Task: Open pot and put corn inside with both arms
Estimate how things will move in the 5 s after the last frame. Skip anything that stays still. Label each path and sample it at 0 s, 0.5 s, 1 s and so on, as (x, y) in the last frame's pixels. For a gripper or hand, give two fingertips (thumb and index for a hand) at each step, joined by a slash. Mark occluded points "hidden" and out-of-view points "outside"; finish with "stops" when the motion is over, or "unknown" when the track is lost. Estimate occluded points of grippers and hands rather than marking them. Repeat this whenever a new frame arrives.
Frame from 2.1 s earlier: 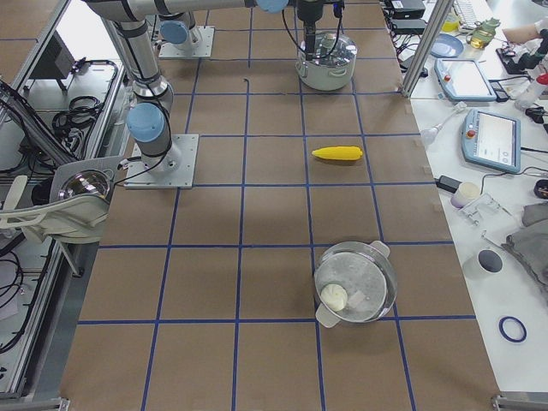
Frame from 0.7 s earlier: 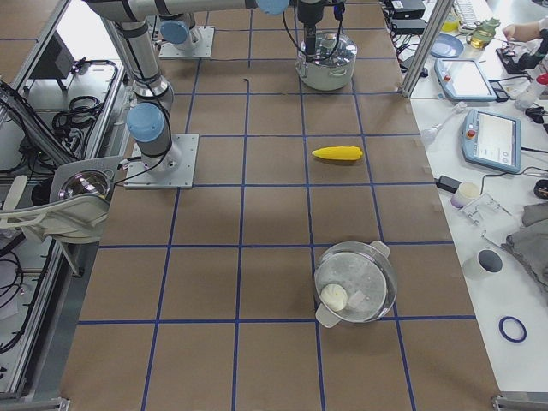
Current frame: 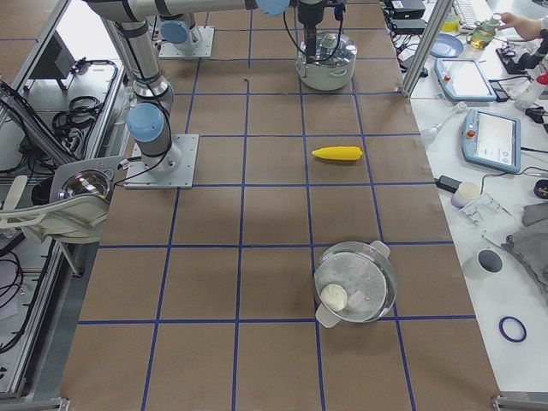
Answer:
person's hand: (502, 20)/(497, 28) (500, 23)/(494, 15) (507, 18)/(503, 11) (511, 14)/(508, 9) (509, 15)/(508, 9) (508, 16)/(508, 9) (508, 15)/(506, 10) (509, 13)/(504, 10) (508, 13)/(501, 11) (503, 17)/(497, 12) (501, 19)/(495, 12)
robot's right gripper: (309, 46)/(310, 63) (310, 48)/(311, 65) (313, 56)/(313, 73) (318, 58)/(320, 75) (333, 75)/(336, 93) (345, 99)/(349, 118) (345, 116)/(348, 134) (346, 134)/(349, 152) (344, 141)/(346, 159) (342, 145)/(344, 163) (338, 147)/(339, 164)

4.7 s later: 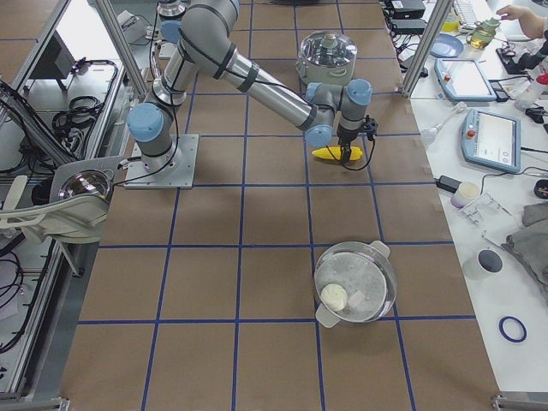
yellow corn cob: (337, 153) (337, 153) (341, 148) (345, 140) (347, 127) (348, 113) (337, 80) (330, 57) (328, 46) (326, 41) (327, 50)
glass pot lid: (327, 48) (327, 48) (327, 48) (327, 47) (329, 44) (330, 41) hidden hidden hidden (305, 27) (304, 28)
robot's left gripper: outside outside/(319, 1) (330, 17)/(334, 28) (332, 30)/(335, 41) (331, 36)/(335, 45) (335, 31)/(337, 37) (339, 8)/(340, 14) (325, 2)/(325, 8) (314, 14)/(313, 20) (309, 18)/(308, 23) (310, 13)/(308, 22)
robot's right gripper: (341, 146)/(342, 163) (339, 148)/(340, 163) (341, 149)/(342, 156) (347, 140)/(348, 146) (348, 128)/(350, 134) (349, 113)/(351, 118) (343, 83)/(344, 88) (328, 49)/(328, 54) (331, 35)/(331, 40) (328, 39)/(328, 44) (328, 42)/(327, 50)

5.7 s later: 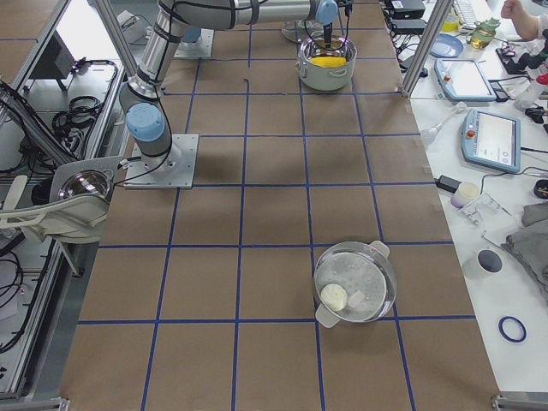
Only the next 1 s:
robot's left gripper: outside/(304, 1) outside outside
robot's right gripper: (329, 34)/(329, 48) (334, 35)/(336, 50) (324, 45)/(329, 61)

